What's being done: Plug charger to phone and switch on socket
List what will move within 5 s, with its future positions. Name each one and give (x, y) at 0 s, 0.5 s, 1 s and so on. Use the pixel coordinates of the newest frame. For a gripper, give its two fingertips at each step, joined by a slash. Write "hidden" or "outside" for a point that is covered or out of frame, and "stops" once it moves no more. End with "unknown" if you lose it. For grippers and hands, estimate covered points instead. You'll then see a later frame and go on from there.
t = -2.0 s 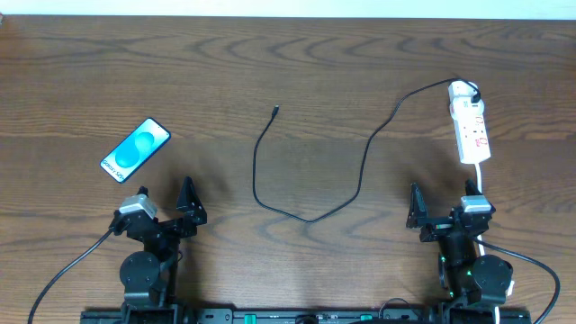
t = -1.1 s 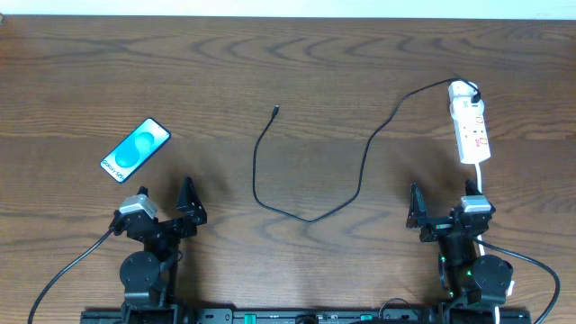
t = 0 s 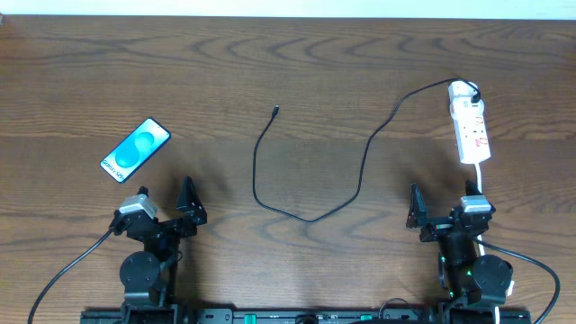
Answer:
robot's left gripper: (146, 186)/(189, 177) (159, 187)/(200, 181) (157, 163)/(203, 158) (115, 143)/(170, 134) (82, 123)/(141, 115) (81, 113)/(140, 108) (82, 106)/(138, 110) (113, 134)/(155, 144) (115, 130)/(153, 145) (121, 135)/(156, 149) (116, 138)/(151, 152)

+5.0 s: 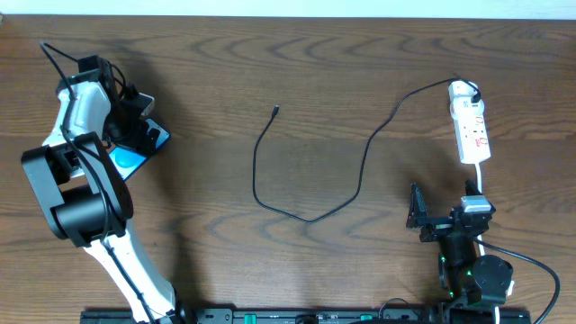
blue-screen Galaxy smartphone: (136, 150) (137, 151) (138, 152) (139, 153) (140, 153) (138, 151) (136, 149) (152, 144) (195, 134) (239, 122) (274, 126)
robot's left gripper: (116, 138)/(151, 152) (120, 145)/(155, 158) (122, 146)/(155, 159) (125, 146)/(153, 157) (126, 146)/(152, 155) (124, 146)/(153, 149) (122, 148)/(151, 143) (134, 146)/(163, 142) (189, 137)/(217, 136) (229, 118)/(258, 119) (264, 120)/(294, 122)

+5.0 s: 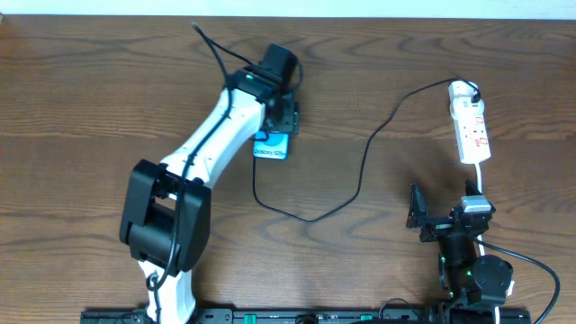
blue-screen Galaxy smartphone: (274, 126) (292, 137) (299, 142) (300, 142) (301, 143) (303, 144) (303, 148) (315, 138) (325, 126) (323, 124) (331, 110)
robot's left gripper: (264, 120)/(294, 122) (282, 133)/(312, 130) (290, 139)/(319, 132) (294, 141)/(322, 131) (295, 141)/(323, 130) (296, 142)/(324, 130) (299, 138)/(323, 127) (253, 121)/(291, 106) (241, 129)/(279, 125) (268, 128)/(295, 125) (288, 127)/(304, 124)
robot's right gripper: (416, 184)/(466, 180) (416, 184)/(466, 180) (406, 185)/(441, 184) (377, 190)/(402, 187) (326, 160)/(356, 161) (303, 148)/(327, 150) (313, 151)/(313, 151) (326, 142)/(326, 142) (339, 130)/(339, 130) (338, 127)/(338, 127) (343, 115)/(343, 115)

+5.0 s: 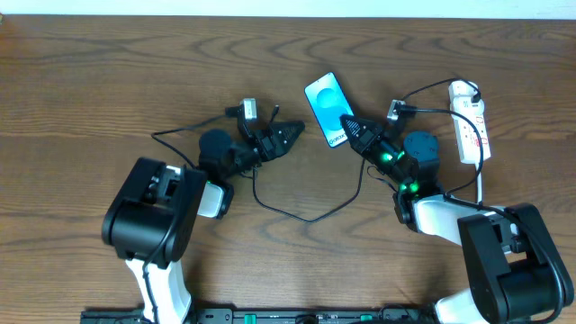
blue-screen Galaxy smartphone: (331, 110) (323, 107) (300, 107) (291, 103) (289, 103) (287, 103) (287, 103) (284, 106) (279, 112) (278, 106) (270, 73)
robot's left gripper: (288, 127)/(304, 124) (297, 119)/(310, 117) (297, 113)/(309, 111) (296, 102)/(305, 100) (295, 100)/(298, 95) (294, 99)/(295, 96) (294, 99)/(294, 98) (284, 98)/(285, 98) (285, 111)/(285, 110) (285, 110)/(285, 109) (264, 67)/(264, 65)
robot's right gripper: (343, 115)/(343, 115) (339, 114)/(339, 114) (314, 112)/(314, 112) (305, 112)/(305, 112) (304, 110)/(304, 110) (303, 110)/(303, 110) (303, 110)/(303, 111) (316, 105)/(325, 111) (318, 134)/(334, 144) (344, 154)/(379, 154) (352, 164)/(390, 162)

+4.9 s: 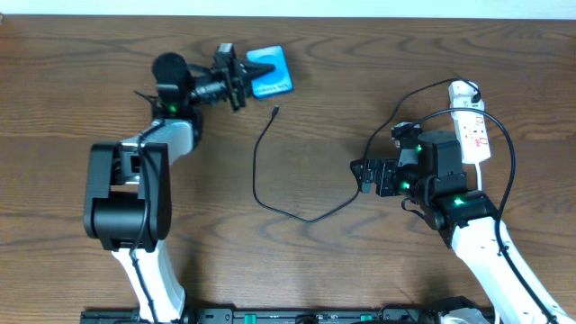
blue-screen Galaxy smartphone: (269, 72) (272, 77) (274, 83) (274, 82) (274, 81) (274, 81) (260, 76) (224, 77) (187, 78) (173, 78) (175, 78)
robot's left gripper: (272, 67)/(272, 66) (267, 72)/(266, 71) (279, 82)/(279, 81) (278, 78)/(278, 76) (278, 77)/(278, 76) (278, 77)/(278, 76) (263, 72)/(263, 70) (192, 70)/(192, 68) (176, 75)/(176, 73) stops
robot's right gripper: (353, 163)/(391, 161) (350, 165)/(388, 162) (350, 169)/(388, 167) (350, 169)/(388, 167) (350, 169)/(388, 167) (347, 163)/(383, 162) (308, 159)/(341, 153) (268, 130)/(296, 126) (254, 123)/(276, 124) (272, 112)/(285, 116) (279, 112)/(287, 114)

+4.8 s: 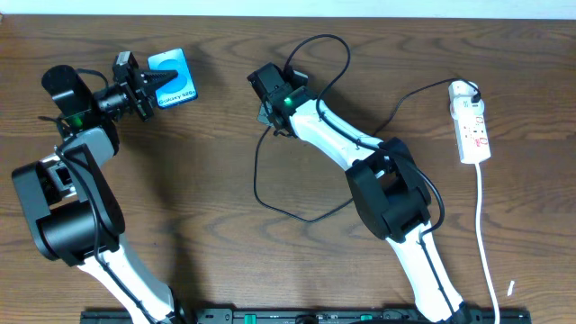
blue-screen Galaxy smartphone: (173, 78) (179, 78) (185, 78) (208, 79) (256, 82) (279, 82) (285, 82) (284, 84) stops
black charging cable: (364, 158) (369, 161) (373, 164) (380, 169) (390, 178) (392, 182) (388, 182) (384, 180) stops
robot's left gripper: (177, 76)/(177, 75) (177, 76)/(177, 75) (177, 76)/(177, 75) (220, 78)/(220, 77) (264, 78)/(264, 77) (283, 82)/(283, 81) (289, 78)/(289, 77) (289, 81)/(289, 80) (289, 81)/(289, 80) (288, 84)/(288, 83) (289, 86)/(289, 85)
robot's right gripper: (279, 110)/(287, 113) (282, 114)/(282, 114) (290, 126)/(290, 126) (300, 129)/(300, 129) (332, 146)/(332, 146) (312, 163)/(312, 163) (297, 148)/(297, 148) (293, 146)/(293, 146) (292, 142)/(292, 142) (284, 148)/(284, 148) (284, 145)/(284, 145)

